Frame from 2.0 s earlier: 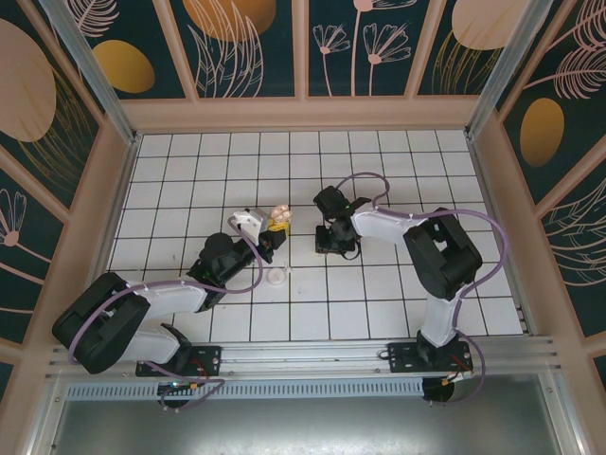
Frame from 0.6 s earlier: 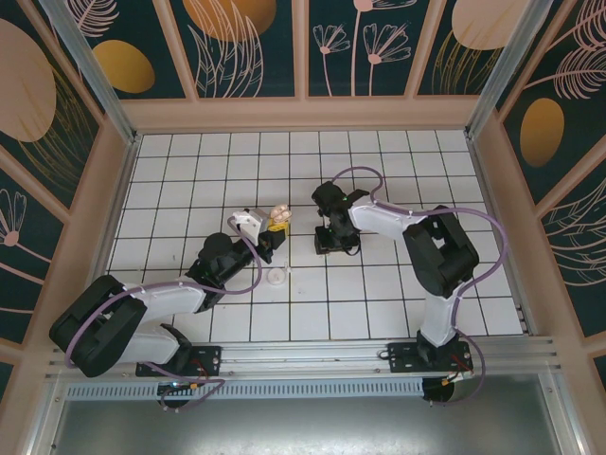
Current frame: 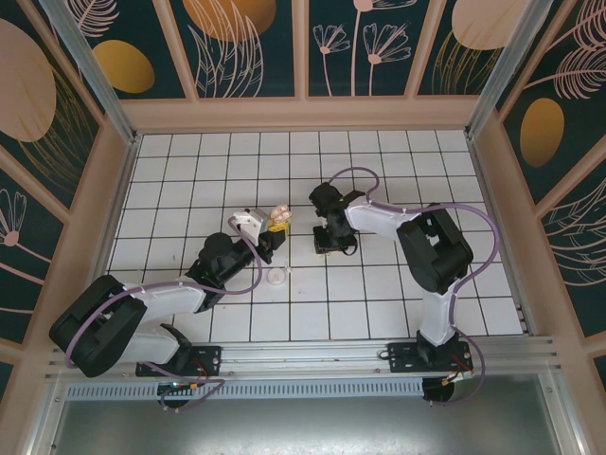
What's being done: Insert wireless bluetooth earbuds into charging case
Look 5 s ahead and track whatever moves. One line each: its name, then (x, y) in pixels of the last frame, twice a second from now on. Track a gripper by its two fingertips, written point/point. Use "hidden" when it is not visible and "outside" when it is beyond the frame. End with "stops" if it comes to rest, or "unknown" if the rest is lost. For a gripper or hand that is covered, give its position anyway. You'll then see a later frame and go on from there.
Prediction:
pink earbud: (326, 254) (330, 257) (337, 260) hidden hidden hidden hidden hidden hidden (336, 260) (336, 260)
robot's right gripper: (321, 250)/(330, 248) (326, 251)/(333, 250) (336, 250)/(348, 247) (338, 269)/(347, 269) (340, 263)/(347, 264) (343, 257)/(350, 257) (336, 256)/(348, 257) (333, 260)/(344, 261) (332, 258)/(342, 259) (326, 250)/(338, 251) (330, 251)/(341, 251)

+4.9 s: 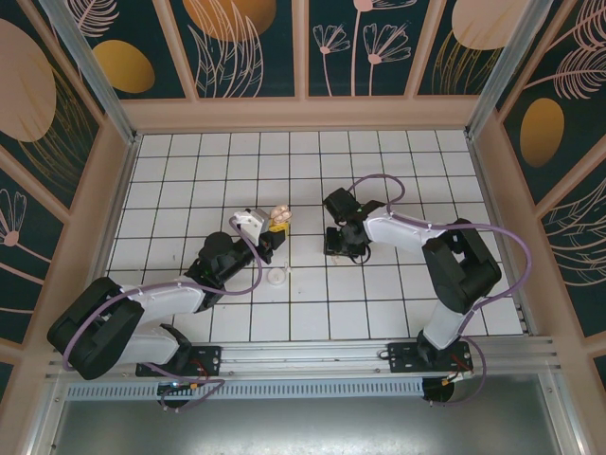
pink charging case: (281, 214) (281, 214) (281, 214) (285, 216) (292, 218) (305, 216) stops
pink earbud: (336, 260) (336, 260) (336, 260) hidden hidden hidden (311, 205) (303, 209) stops
robot's left gripper: (282, 218)/(286, 221) (282, 218)/(286, 221) (282, 218)/(286, 221) (283, 218)/(287, 222) (293, 222)/(296, 226) (307, 220)/(310, 225) stops
robot's right gripper: (330, 251)/(341, 251) (329, 254)/(339, 254) (331, 254)/(338, 254) (337, 250)/(344, 250) (338, 218)/(345, 218) (329, 200)/(335, 198) (311, 202)/(316, 200) (304, 206)/(308, 202) stops

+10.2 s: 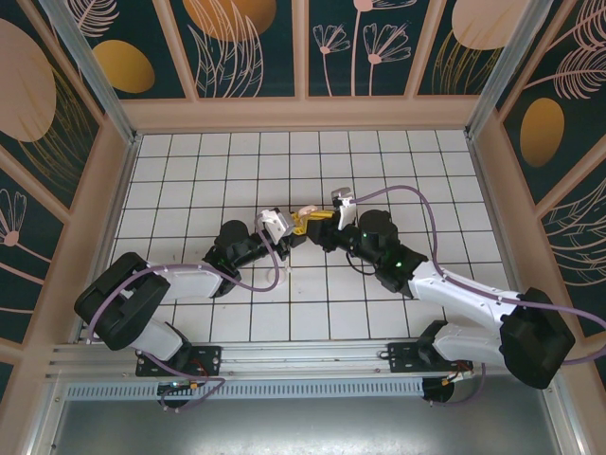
pink charging case: (307, 212) (307, 212) (307, 211) (308, 209) (307, 209) (307, 210) (308, 213) (311, 217) (315, 221) (318, 225) (320, 224)
pink earbud: (304, 215) (304, 215) hidden hidden (304, 211) (304, 213) (305, 216) (308, 220) (311, 224) (314, 227) hidden
robot's left gripper: (310, 218)/(313, 223) (309, 218)/(312, 223) (309, 218)/(312, 223) (310, 216)/(313, 221) (310, 215)/(313, 220) (308, 215)/(312, 220) (310, 219)/(313, 224) (312, 221)/(314, 226) (319, 225)/(321, 230) stops
robot's right gripper: (305, 218)/(311, 214) (303, 219)/(311, 214) (301, 219)/(311, 213) (303, 216)/(312, 210) (306, 213)/(311, 210) (304, 213)/(309, 210) (305, 218)/(310, 215) (305, 221)/(313, 216) (317, 203)/(327, 194) (320, 209)/(330, 200) (317, 217)/(324, 210)

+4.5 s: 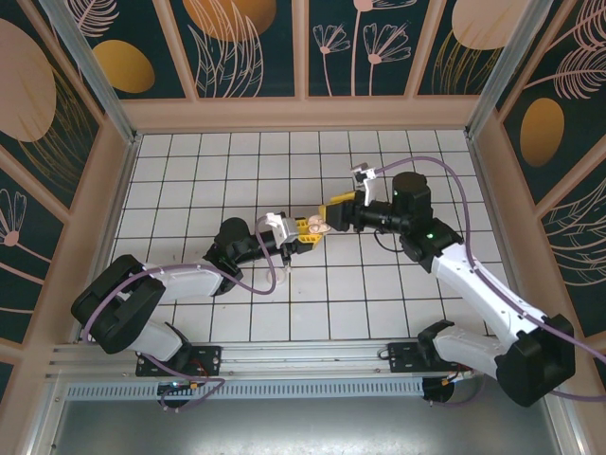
pink charging case: (318, 225) (320, 224) (321, 224) (331, 206) (344, 201) (347, 207) (345, 217) (344, 227) hidden hidden hidden
robot's left gripper: (320, 227)/(322, 233) (320, 226)/(321, 232) (321, 222)/(323, 228) (330, 208)/(333, 212) (345, 202)/(348, 202) (346, 213)/(350, 212) (347, 217)/(350, 217) (340, 226)/(348, 225) (324, 223)/(339, 222) (290, 201)/(308, 201) (264, 242)/(283, 244)
robot's right gripper: (320, 208)/(330, 199) (317, 217)/(324, 210) (327, 218)/(333, 212) (366, 200)/(376, 202) (374, 210)/(385, 214) (375, 215)/(385, 220) (373, 223)/(384, 227) (379, 227)/(390, 231) (363, 231)/(375, 235) (330, 225)/(344, 226) (314, 227)/(330, 227)

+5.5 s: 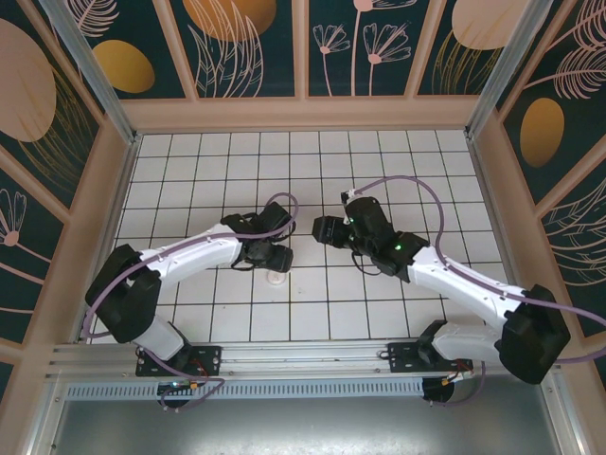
white round charging case: (276, 276) hidden hidden hidden (273, 251) (273, 254) (274, 257) (274, 256) (273, 255) (281, 246) (297, 236)
robot's left gripper: (266, 257)/(286, 261) (269, 269)/(288, 274) (268, 272)/(287, 278) (268, 269)/(282, 273) (266, 252)/(279, 258) (270, 247)/(281, 258) (273, 246)/(281, 260) (274, 246)/(282, 260) (273, 245)/(282, 259) (271, 242)/(283, 260) (290, 246)/(298, 267)
robot's right gripper: (315, 224)/(332, 224) (320, 223)/(338, 223) (320, 224)/(338, 225) (324, 226)/(341, 226) (325, 221)/(340, 219) (310, 216)/(322, 211) (292, 227)/(302, 219) (280, 248)/(289, 240) (273, 258)/(282, 250) (274, 253)/(278, 249) (311, 242)/(313, 237)

